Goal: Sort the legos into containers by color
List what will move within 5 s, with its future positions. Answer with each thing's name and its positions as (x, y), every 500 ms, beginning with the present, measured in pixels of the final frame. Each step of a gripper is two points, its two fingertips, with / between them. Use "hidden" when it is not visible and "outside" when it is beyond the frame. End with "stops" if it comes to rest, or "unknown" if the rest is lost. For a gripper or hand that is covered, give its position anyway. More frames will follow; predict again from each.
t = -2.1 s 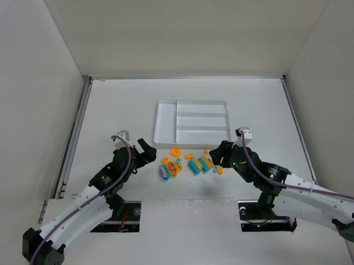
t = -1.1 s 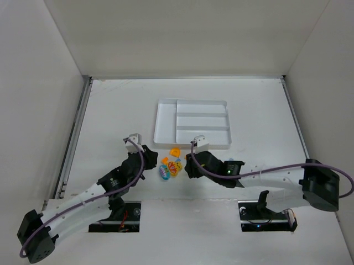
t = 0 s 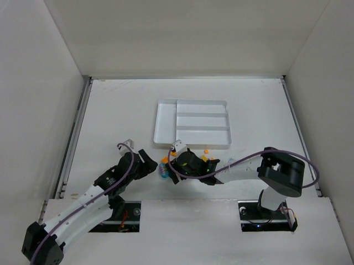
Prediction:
teal oval printed brick: (163, 171) (162, 159) (162, 160) (158, 161) (157, 161) (158, 161) (157, 160) (156, 158) (163, 158) stops
robot's left gripper: (146, 168)/(156, 164) (148, 172)/(160, 165) (149, 166)/(159, 157) (145, 164)/(155, 155) (143, 163)/(153, 154) (142, 163)/(152, 154) (141, 162)/(150, 153) (142, 163)/(150, 154) (151, 158)/(158, 151) (162, 163)/(170, 158) (165, 160)/(169, 158)
robot's right gripper: (170, 174)/(182, 165) (172, 171)/(180, 165) (169, 169)/(182, 159) (167, 168)/(177, 159) (167, 167)/(177, 155) (165, 167)/(173, 155) (166, 168)/(172, 158) (168, 165)/(171, 160) (175, 167)/(178, 162) (173, 170)/(176, 165) (173, 171)/(176, 166)

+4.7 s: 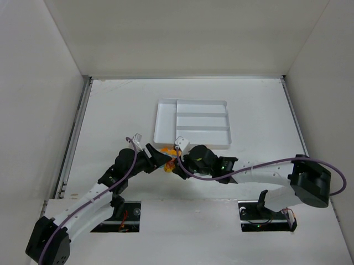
teal oval printed brick: (164, 160) (164, 158) (164, 156) (164, 155) (163, 155) (164, 156) (160, 154) (157, 150) (153, 146) (149, 143) (151, 142)
yellow oval brick with orange print: (170, 165) (169, 164) (168, 162) (167, 161) (168, 162) (168, 163) (166, 160) (163, 156) (160, 152) (157, 148) (158, 147)
small yellow square brick: hidden hidden hidden hidden hidden hidden (177, 168) (183, 157) (190, 145) hidden (161, 124)
robot's left gripper: (164, 162)/(170, 158) (167, 159)/(170, 157) (169, 161)/(173, 158) (167, 158)/(170, 156) (164, 157)/(168, 154) (164, 158)/(168, 156) (163, 158)/(166, 156) (156, 153)/(159, 150) (153, 147)/(156, 145) (150, 144)/(153, 142) (152, 144)/(155, 141)
robot's right gripper: (173, 170)/(176, 165) (173, 170)/(176, 165) (171, 168)/(174, 164) (170, 167)/(173, 163) (171, 168)/(174, 164) (171, 169)/(175, 164) (171, 169)/(175, 165) (178, 167)/(182, 162) (184, 141)/(189, 138) (171, 121)/(176, 120) (173, 124)/(183, 122)

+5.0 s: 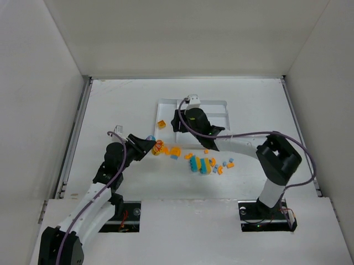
teal oval printed brick: (150, 142) (154, 138) (155, 137) (155, 138) (149, 137) (148, 139) (155, 133) (177, 115) (192, 103) (195, 105) (196, 108)
yellow oval brick with orange print: (158, 147) (162, 143) (164, 141) (165, 140) (171, 132) (170, 130) (161, 134) stops
robot's left gripper: (151, 144)/(154, 141) (156, 141)/(158, 138) (157, 139)/(159, 136) (157, 140)/(159, 137) (149, 138)/(151, 135) (149, 142)/(152, 138) (154, 139)/(157, 136) (179, 119)/(184, 117) (193, 105)/(198, 105) stops
robot's right gripper: (172, 122)/(182, 120) (172, 139)/(181, 141) (163, 142)/(166, 145) (167, 140)/(168, 142) (173, 135)/(175, 137) (168, 124)/(172, 126) (174, 121)/(182, 124) (203, 124)/(212, 127) (206, 130)/(216, 131) (209, 129)/(219, 131) (208, 130)/(219, 131)

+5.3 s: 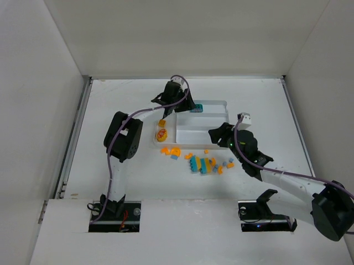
long yellow curved brick: (207, 166) (207, 166) hidden hidden hidden hidden hidden hidden hidden (181, 155) (177, 158)
long teal brick: (203, 166) (203, 166) hidden hidden hidden hidden (194, 158) hidden hidden (176, 157) (173, 160)
yellow rounded brick: (198, 163) (198, 163) (198, 163) (198, 163) hidden (194, 158) (189, 158) (186, 162) (183, 161) (174, 156) (168, 157)
teal rounded brick: (194, 164) (194, 164) (194, 164) (194, 164) (194, 163) (189, 160) (184, 158) hidden hidden (167, 157) (163, 159)
robot's left gripper: (188, 108)/(196, 107) (183, 135)/(190, 134) (178, 148)/(185, 147) (173, 158)/(181, 157) (173, 165)/(182, 164) (178, 163)/(188, 162) (180, 160)/(189, 158) (183, 159)/(190, 157) (183, 157)/(188, 155) (175, 152)/(178, 150) (169, 152)/(171, 150)
robot's right gripper: (210, 130)/(217, 131) (198, 150)/(211, 148) (200, 169)/(214, 166) (199, 170)/(210, 167) (202, 169)/(210, 167) (197, 166)/(205, 164) (190, 166)/(198, 164) (186, 168)/(193, 167) (183, 169)/(193, 167) (182, 170)/(195, 167) (176, 160)/(184, 158)

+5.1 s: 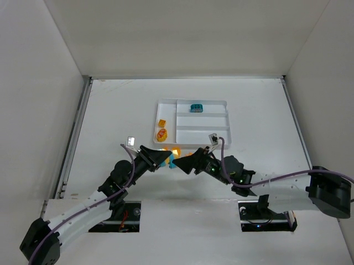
long yellow curved brick: (176, 159) (175, 159) (176, 159) (177, 158) (177, 157) (177, 156) (177, 154) (176, 153) (179, 152) (186, 149) (183, 141)
robot's right gripper: (173, 160)/(180, 158) (172, 159)/(176, 158) (176, 157)/(178, 157) (178, 156)/(180, 156) (182, 154)/(185, 154) (180, 155)/(185, 155) (183, 156)/(186, 154) (176, 157)/(178, 156) (179, 158)/(181, 157) (187, 152)/(190, 151) (185, 144)/(189, 144)

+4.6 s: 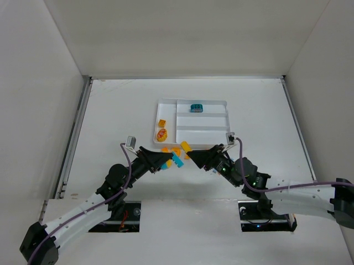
long yellow curved brick: (186, 149) (181, 139) (178, 134) (175, 130) (172, 126) stops
long teal brick: (177, 160) (177, 158) (176, 150) (175, 142) (176, 134) (179, 134) (180, 134) (181, 134) (186, 129) (199, 116) (211, 106)
yellow rounded brick: (168, 161) (168, 159) (168, 151) (168, 143) (169, 135) (172, 134) (172, 134) (173, 134) (173, 135) (173, 137) (173, 140)
teal rounded brick: (163, 163) (163, 161) (163, 153) (163, 146) (164, 138) (168, 137) (169, 137) (169, 137) (169, 138) (168, 141) (168, 144)
robot's left gripper: (172, 155)/(172, 153) (171, 153)/(172, 152) (160, 143)/(162, 141) (158, 141)/(160, 138) (170, 131)/(171, 128) (174, 130)/(175, 127) (175, 131)/(176, 128) (175, 131)/(176, 128) (176, 131)/(176, 128) (174, 135)/(175, 132) (175, 138)/(177, 135)
robot's right gripper: (188, 152)/(191, 151) (182, 141)/(186, 141) (168, 119)/(172, 121) (175, 118)/(184, 121) (181, 137)/(190, 139) (178, 136)/(184, 137) (179, 131)/(182, 132) (177, 133)/(180, 134) (186, 125)/(188, 126) (203, 110)/(205, 112) (209, 104)/(214, 106)

